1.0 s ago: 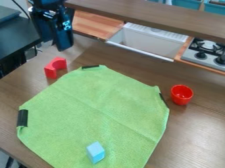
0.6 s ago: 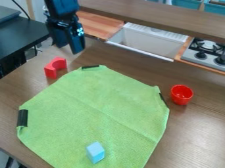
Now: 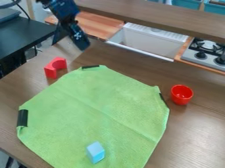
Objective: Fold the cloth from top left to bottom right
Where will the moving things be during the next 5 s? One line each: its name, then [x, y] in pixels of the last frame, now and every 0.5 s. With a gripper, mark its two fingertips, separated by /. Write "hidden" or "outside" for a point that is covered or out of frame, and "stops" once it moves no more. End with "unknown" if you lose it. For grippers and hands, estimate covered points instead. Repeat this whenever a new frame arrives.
green cloth: [95, 120] [95, 120] [95, 120] [95, 120] [95, 120] [95, 120] [95, 120] [95, 117] [96, 115] [96, 115] [95, 123]
light blue cube: [96, 153] [96, 153] [96, 153] [96, 153] [96, 153] [96, 153] [96, 153] [96, 150] [96, 147] stops
black robot gripper: [85, 48]/[77, 41] [90, 53]/[88, 46] [102, 62]/[101, 55] [102, 62]/[101, 55] [96, 62]/[96, 55] [92, 67]/[92, 60] [88, 71]/[89, 65] [88, 68]/[89, 63] [89, 65]/[89, 62] [81, 66]/[81, 64] [72, 90]/[75, 87]

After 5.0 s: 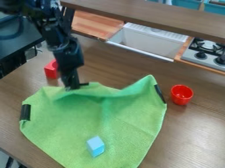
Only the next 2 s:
green cloth: [95, 123] [93, 129] [93, 131] [91, 134] [88, 138]
black robot gripper: [72, 90]/[75, 87] [58, 109]/[64, 104] [53, 134]/[60, 126] [53, 153]/[61, 144] [55, 158]/[63, 153]

